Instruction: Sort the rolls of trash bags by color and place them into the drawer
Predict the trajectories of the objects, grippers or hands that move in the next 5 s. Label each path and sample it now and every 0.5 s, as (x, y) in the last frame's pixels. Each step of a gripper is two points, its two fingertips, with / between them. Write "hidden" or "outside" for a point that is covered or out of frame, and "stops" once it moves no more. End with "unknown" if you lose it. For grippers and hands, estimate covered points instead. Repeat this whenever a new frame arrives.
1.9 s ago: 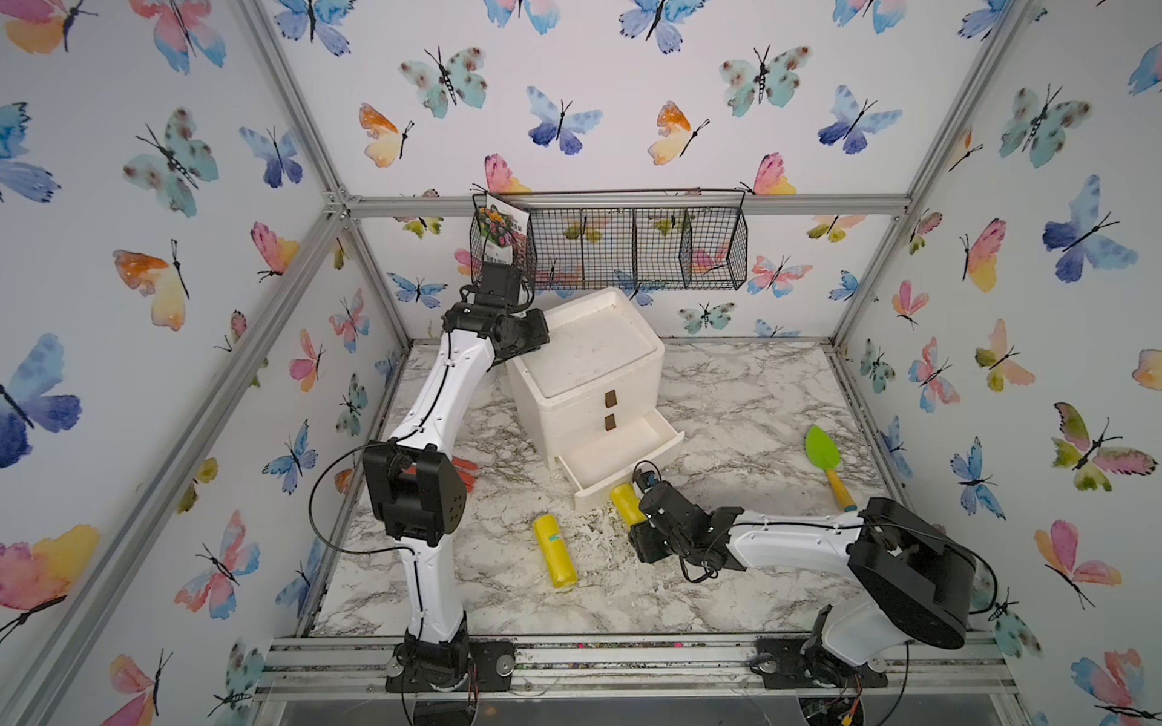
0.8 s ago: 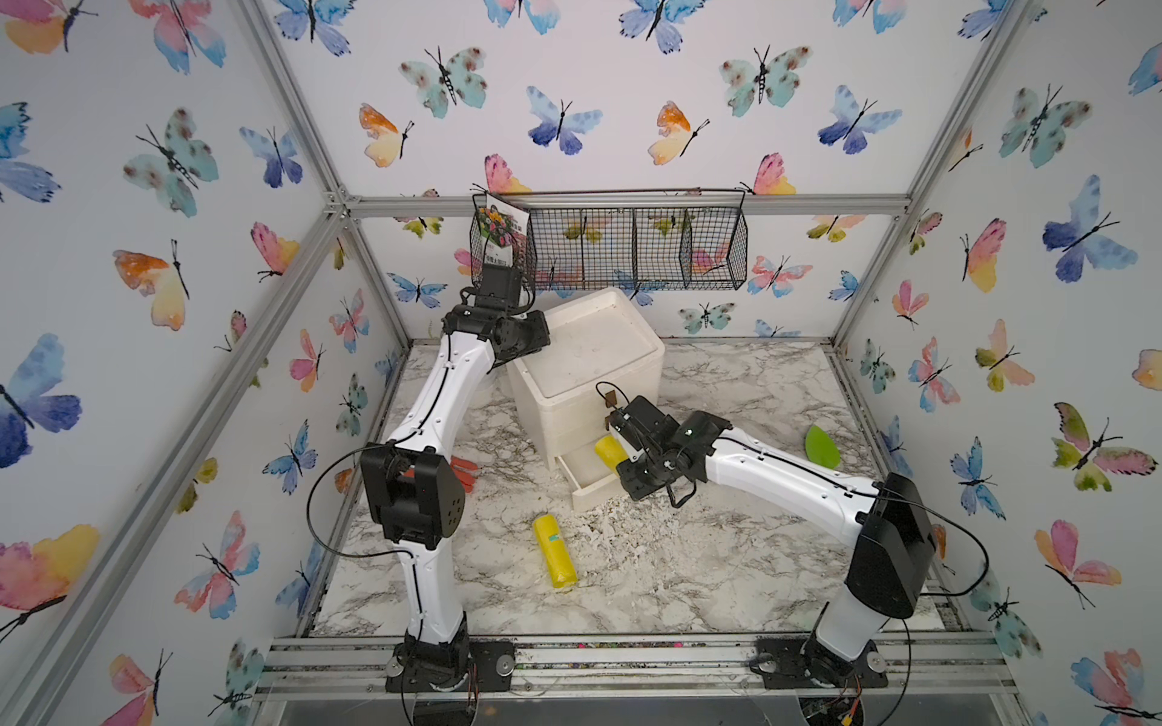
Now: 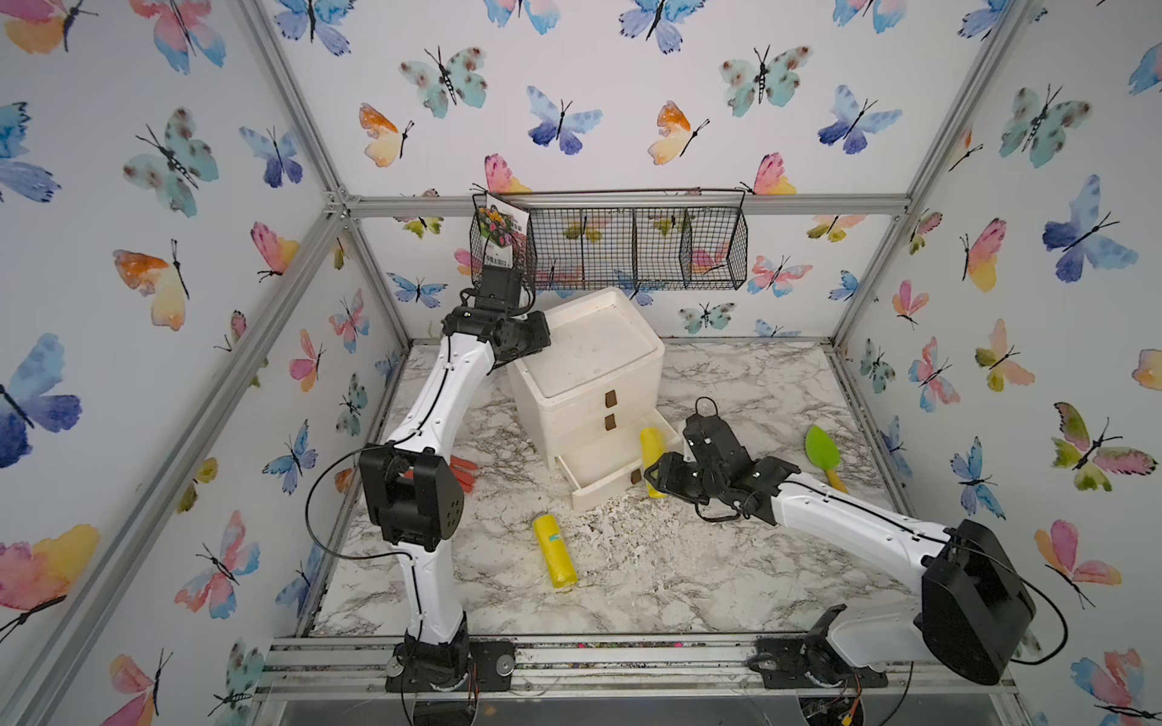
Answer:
yellow trash bag roll: (654, 463) (648, 448) (638, 450) (627, 451) stops
yellow trash bag roll: (554, 550) (554, 550) (554, 550) (554, 550) (554, 550) (554, 550) (557, 551) (600, 504) (622, 464) (620, 441) (619, 437)
robot's right gripper: (646, 473)/(661, 478) (638, 437)/(648, 454) (620, 433)/(628, 452) (576, 442)/(599, 450) (546, 547)/(577, 535) (533, 552)/(565, 538) (540, 546)/(559, 539) (580, 504)/(596, 504) (625, 448)/(636, 458) (628, 414)/(640, 431) (621, 409)/(635, 427)

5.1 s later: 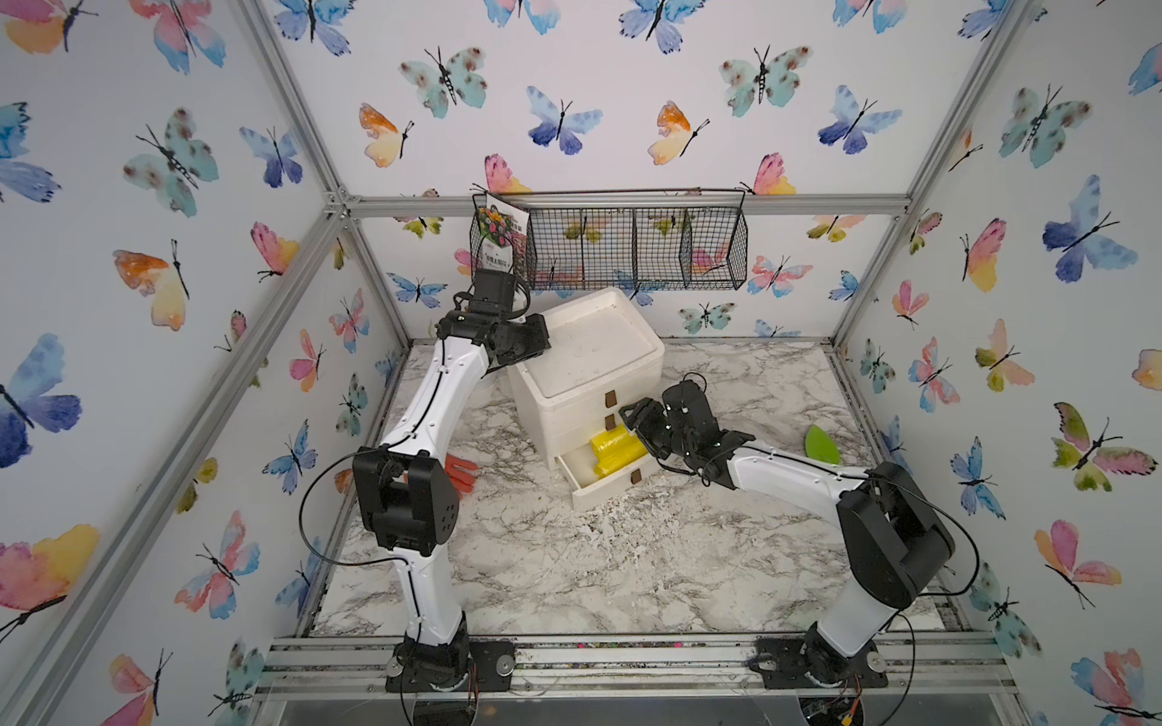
robot's right gripper: (621, 408)/(636, 426) (616, 415)/(630, 430) (624, 431)/(640, 444) (623, 403)/(640, 414) (623, 425)/(637, 437) (620, 415)/(633, 425) (591, 439)/(603, 449) (599, 431)/(613, 440) (611, 414)/(625, 424) (614, 415)/(627, 425) (628, 427)/(643, 437)

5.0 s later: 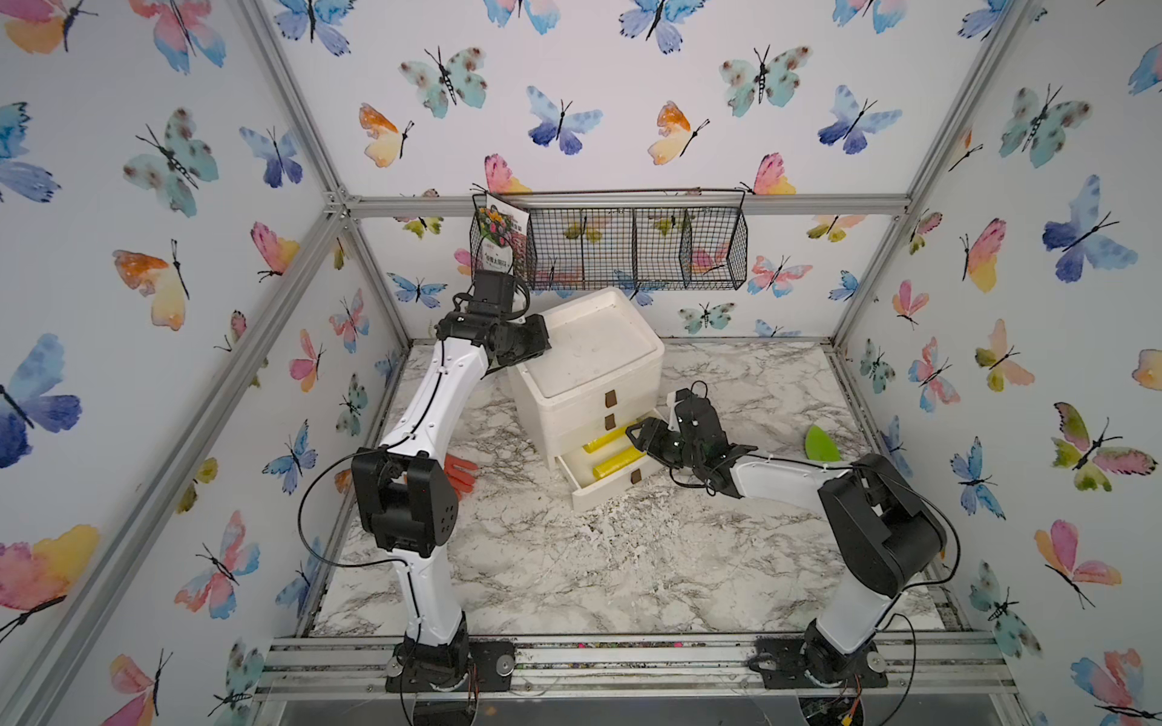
yellow trash bag roll: (621, 459) (621, 459) (619, 456) (606, 440) hidden hidden hidden hidden hidden hidden hidden
white drawer with brown handle: (617, 454) (617, 454) (616, 452) (602, 436) (596, 428) stops
robot's left gripper: (543, 345)/(543, 345) (543, 345)/(543, 345) (545, 351)/(545, 351) (548, 355)/(548, 355) (548, 355)/(548, 355) (548, 353)/(548, 353) (550, 354)/(550, 354) (542, 351)/(561, 345) (459, 333)/(507, 318) (430, 377)/(484, 363) (441, 424)/(492, 417)
robot's right gripper: (628, 427)/(643, 437) (657, 465)/(660, 467) (644, 468)/(644, 469) (625, 443)/(626, 443) (618, 442)/(618, 442) (618, 440)/(618, 440) (619, 429)/(620, 429) (626, 409)/(631, 412) (666, 388)/(705, 391) (742, 399)/(796, 406) (769, 439)/(824, 449)

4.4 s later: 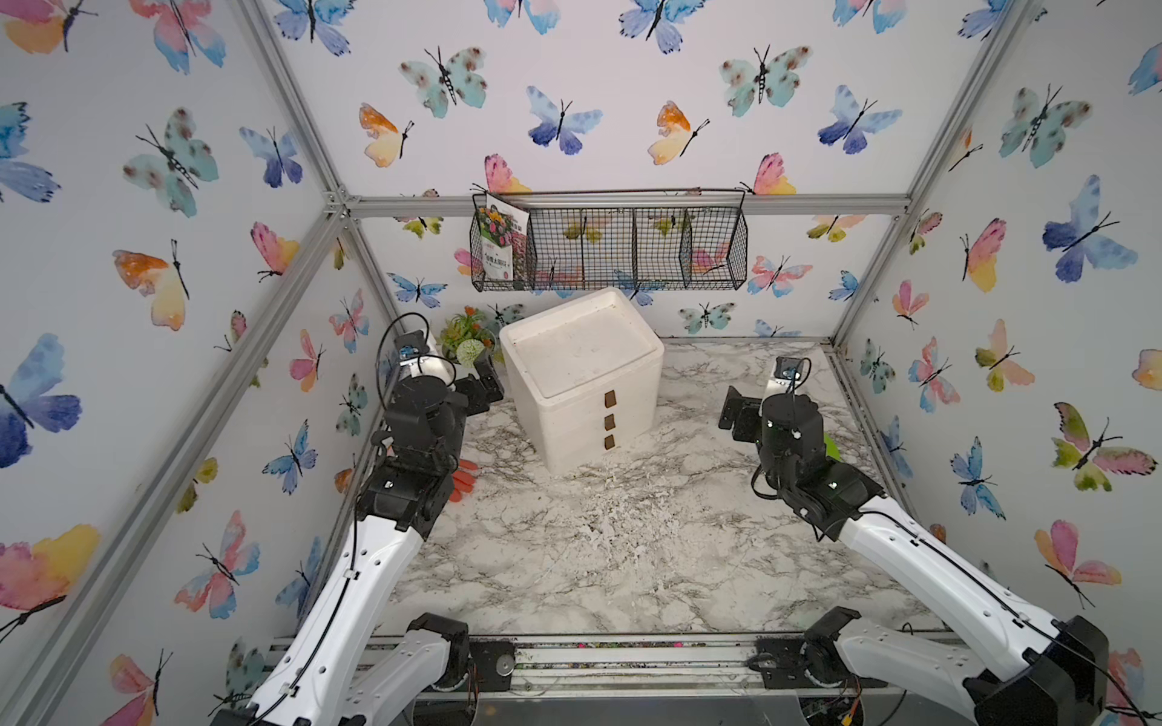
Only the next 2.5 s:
robot's left gripper: (429, 363)/(483, 349) (440, 413)/(492, 406) (436, 458)/(485, 450) (435, 460)/(483, 452) (443, 449)/(488, 444) (446, 449)/(491, 445)
robot's right gripper: (733, 389)/(786, 396) (765, 431)/(821, 440) (768, 465)/(821, 470) (760, 457)/(808, 458) (750, 435)/(795, 433) (752, 438)/(797, 437)

